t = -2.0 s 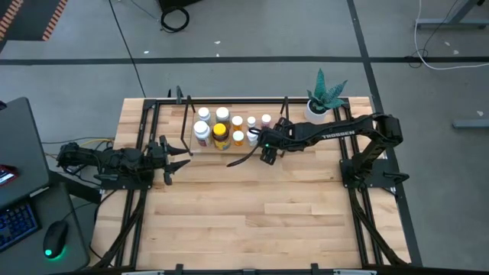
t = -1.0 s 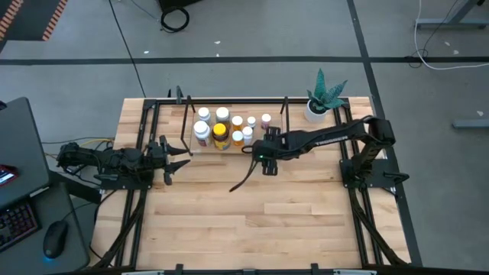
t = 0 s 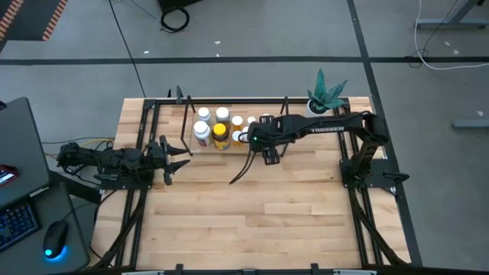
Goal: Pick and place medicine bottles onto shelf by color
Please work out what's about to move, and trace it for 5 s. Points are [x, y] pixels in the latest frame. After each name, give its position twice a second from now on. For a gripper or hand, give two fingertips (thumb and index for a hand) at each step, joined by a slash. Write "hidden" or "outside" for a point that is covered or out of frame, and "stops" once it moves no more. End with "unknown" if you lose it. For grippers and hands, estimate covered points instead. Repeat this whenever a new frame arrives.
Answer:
green-capped medicine bottle: hidden hidden hidden hidden hidden hidden [251, 143] [248, 148] [241, 158] [236, 159] [247, 151]
robot's right gripper: [263, 150]/[262, 135] [260, 151]/[257, 137] [266, 148]/[261, 135] [268, 153]/[261, 142] [266, 154]/[260, 144] [255, 153]/[254, 141] [250, 147]/[258, 136] [244, 147]/[256, 140] [232, 160]/[243, 153] [229, 157]/[241, 151] [244, 148]/[256, 143]

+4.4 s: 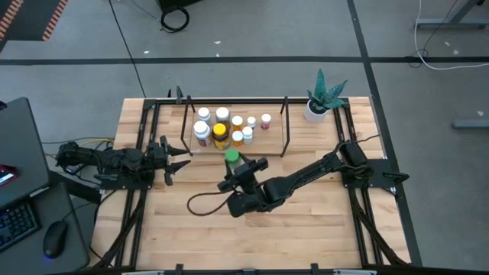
green-capped medicine bottle: [234, 160] [245, 152] [256, 144] [263, 139] [266, 139] [268, 138] [265, 138] stops
robot's right gripper: [226, 158]/[239, 151] [241, 149]/[253, 144] [253, 142]/[265, 139] [260, 138]/[272, 135] [261, 137]/[273, 136] [260, 137]/[275, 135] [254, 135]/[271, 132] [251, 130]/[269, 124] [221, 148]/[232, 133] [220, 133]/[224, 117] [236, 124]/[237, 108]

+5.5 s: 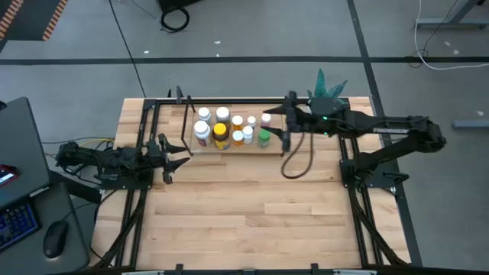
robot's left gripper: [189, 149]/[190, 157] [189, 161]/[187, 170] [190, 167]/[187, 175] stops
robot's right gripper: [260, 127]/[262, 112] [288, 135]/[290, 123] [301, 140]/[302, 130] [301, 148]/[301, 140] stops

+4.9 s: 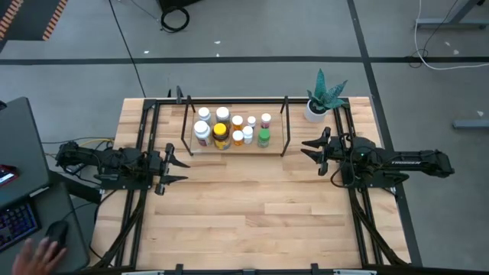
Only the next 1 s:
human hand: [17, 257]/[29, 240] [37, 245]/[50, 227] [37, 245]/[50, 228]

